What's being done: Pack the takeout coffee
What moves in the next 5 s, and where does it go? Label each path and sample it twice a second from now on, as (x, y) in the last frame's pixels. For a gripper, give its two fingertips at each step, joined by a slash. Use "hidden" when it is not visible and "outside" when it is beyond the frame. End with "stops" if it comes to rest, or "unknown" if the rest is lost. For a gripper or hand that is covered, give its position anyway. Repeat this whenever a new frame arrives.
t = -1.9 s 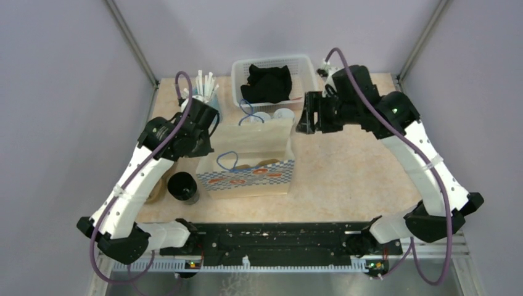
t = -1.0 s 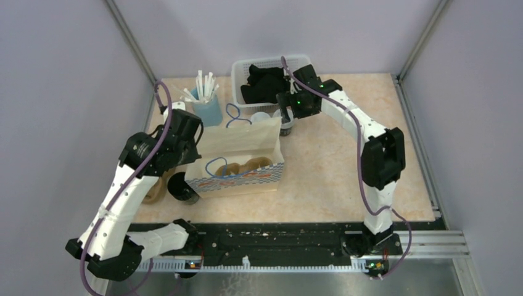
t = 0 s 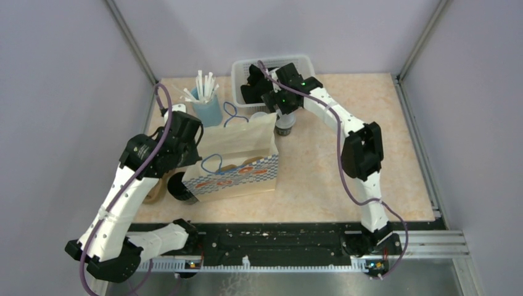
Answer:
checkered paper bag with blue handles: (233, 159) (233, 159) (233, 159) (233, 159) (233, 159) (233, 159) (234, 159) (254, 160) (256, 162) (261, 164) (258, 169)
black coffee cup with white lid: (284, 123) (284, 123) (284, 123) (284, 123) (284, 123) (285, 123) (287, 123) (322, 124) (298, 133) (272, 151) (266, 169)
brown cardboard cup carrier: (242, 168) (242, 168) (242, 168) (242, 168) (242, 168) (242, 168) (243, 168) (263, 173) (266, 173) (269, 176) (269, 178)
robot's left gripper: (192, 156)/(192, 156) (191, 156)/(191, 156) (191, 155)/(191, 155) (191, 155)/(191, 155) (191, 156)/(191, 156) (191, 156)/(191, 156) (195, 153)/(195, 153) (214, 148)/(214, 148) (217, 153)/(217, 153) (226, 146)/(226, 146) (227, 150)/(227, 150)
robot's right gripper: (273, 119)/(291, 108) (275, 120)/(291, 110) (274, 120)/(290, 111) (275, 121)/(292, 110) (274, 120)/(292, 109) (274, 121)/(290, 111) (276, 121)/(292, 112) (313, 122)/(333, 112) (322, 127)/(337, 111) (274, 156)/(283, 136) (266, 180)/(271, 156)

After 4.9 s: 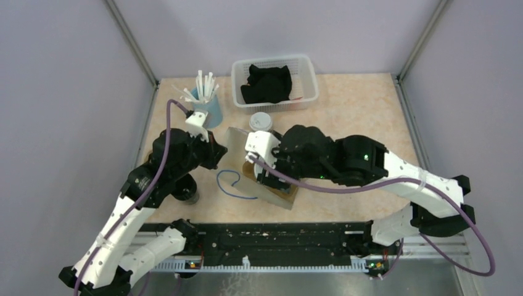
checkered paper bag with blue handles: (257, 169) (261, 168) (261, 168) (263, 170) (260, 168) (257, 169) (249, 165) stops
black coffee cup with white lid: (266, 170) (262, 160) (278, 163) (265, 166) (274, 167) hidden hidden hidden hidden hidden hidden
brown cardboard cup carrier: (269, 179) (272, 168) (271, 167) (272, 164) (270, 164) (266, 164) (258, 164) (255, 163) (253, 162) (250, 167) (250, 177)
robot's left gripper: (227, 149)/(227, 149) (225, 148)/(225, 148) (223, 148)/(223, 148) (222, 150)/(222, 150) (220, 153)/(220, 153) (216, 162)/(216, 162) (213, 169)/(213, 169) (211, 172)/(211, 172) (210, 172)/(210, 172) (211, 165)/(211, 165) (214, 170)/(214, 170)
robot's right gripper: (267, 178)/(273, 154) (262, 186)/(265, 162) (281, 188)/(287, 164) (265, 187)/(267, 165) (275, 184)/(276, 163) (274, 181)/(275, 161) (261, 172)/(263, 153) (259, 165)/(263, 146) (265, 170)/(270, 152) (260, 169)/(265, 151) (262, 183)/(266, 165)

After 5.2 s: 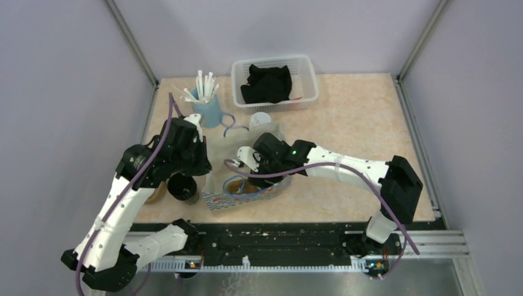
checkered paper bag with blue handles: (245, 166) (245, 165) (244, 165) (244, 165) (244, 166) (244, 167) (236, 162) (229, 156) stops
black coffee cup with white lid: hidden hidden hidden (263, 176) (264, 175) (266, 176) (258, 169) hidden hidden (241, 153) (240, 153)
brown cardboard cup carrier: (252, 183) (251, 183) (250, 183) (250, 182) (250, 182) (251, 182) (241, 176) (232, 167) hidden hidden hidden
robot's left gripper: (211, 167)/(211, 167) (203, 164)/(203, 164) (201, 165)/(201, 165) (202, 163)/(202, 163) (203, 163)/(203, 163) (205, 161)/(205, 161) (189, 166)/(189, 166) stops
robot's right gripper: (264, 188)/(267, 170) (261, 188)/(264, 171) (254, 185)/(258, 168) (259, 188)/(267, 165) (255, 179)/(268, 156) (247, 152)/(265, 129) (282, 92)/(308, 82) (267, 120)/(287, 110) (255, 124)/(271, 111) (251, 123)/(267, 110) (251, 127)/(266, 113)

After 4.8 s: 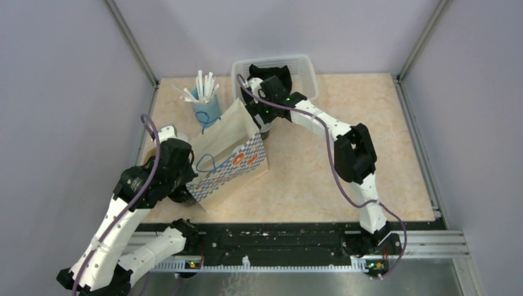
checkered paper bag with blue handles: (226, 155) (226, 155) (227, 155) (231, 155) (244, 154) (272, 148) (274, 149) (267, 160) (263, 160) (265, 162) (260, 166)
black coffee cup with white lid: (240, 153) (240, 153) (241, 153) (246, 154) (264, 157) (290, 154) (292, 157) (292, 165) hidden (288, 159) (284, 161)
black coffee cup with white lid: (261, 126) (261, 126) (262, 125) (271, 123) (297, 117) (325, 107) (285, 121) (259, 151) (255, 154) (257, 156) (250, 156)
robot's left gripper: (191, 169)/(191, 169) (191, 170)/(191, 170) (192, 170)/(192, 170) (194, 169)/(194, 169) (209, 158)/(209, 158) (230, 145)/(230, 145) (231, 139)/(231, 139) (225, 142)/(225, 142) (222, 144)/(222, 144) (223, 147)/(223, 147) (217, 159)/(217, 159)
robot's right gripper: (251, 127)/(267, 113) (251, 127)/(265, 114) (252, 124)/(265, 113) (262, 120)/(275, 110) (292, 113)/(308, 105) (330, 91)/(352, 83) (282, 127)/(294, 109) (255, 161)/(261, 139) (250, 174)/(254, 154) (257, 174)/(260, 157) (245, 170)/(249, 153)

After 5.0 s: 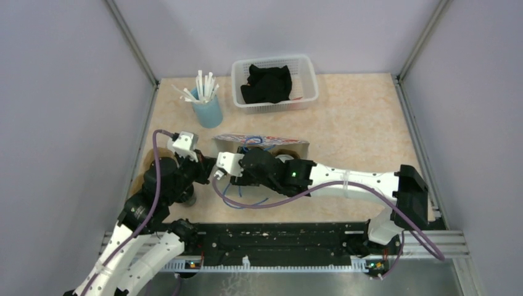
checkered paper bag with blue handles: (260, 167) (261, 167) (261, 167) (261, 165) (262, 164) (264, 163) (258, 152) (257, 147) stops
brown cardboard cup carrier: (270, 158) hidden hidden (276, 159) (276, 159) (273, 159) hidden hidden hidden (263, 167) (264, 165)
robot's left gripper: (216, 159)/(216, 159) (218, 160)/(218, 160) (217, 160)/(217, 160) (218, 158)/(218, 158) (217, 158)/(217, 158) (219, 163)/(219, 163) (213, 158)/(213, 158) (212, 149)/(212, 149) (213, 147)/(213, 147) (216, 147)/(216, 147) (220, 149)/(220, 149)
robot's right gripper: (245, 170)/(249, 153) (246, 168)/(250, 152) (253, 167)/(256, 152) (254, 164)/(257, 149) (255, 164)/(257, 150) (252, 170)/(254, 155) (248, 173)/(249, 157) (249, 168)/(250, 154) (247, 169)/(250, 151) (252, 181)/(257, 158) (249, 160)/(260, 137)

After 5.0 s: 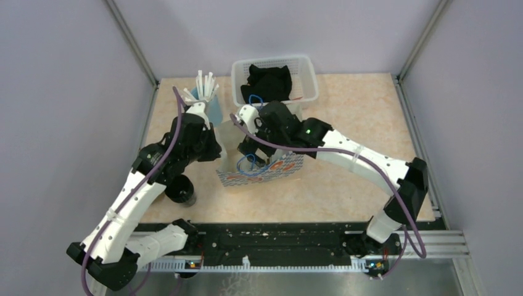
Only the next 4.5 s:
white paper-wrapped straw: (189, 97) (189, 97) hidden (189, 96) (190, 95) (186, 71) (197, 63) (249, 101) (257, 123) hidden
robot's left gripper: (220, 148)/(220, 148) (206, 132)/(229, 130) (178, 94)/(203, 86) (166, 93)/(181, 86) (176, 79)/(176, 79) (164, 54)/(164, 54) (164, 53)/(164, 53) (216, 91)/(216, 91) (235, 107)/(235, 107) (205, 99)/(227, 91)
robot's right gripper: (249, 159)/(261, 136) (271, 97)/(300, 80) (299, 105)/(329, 92) (306, 108)/(334, 95) (306, 107)/(334, 93) (306, 106)/(334, 92) (301, 104)/(329, 93) (317, 100)/(348, 91) stops

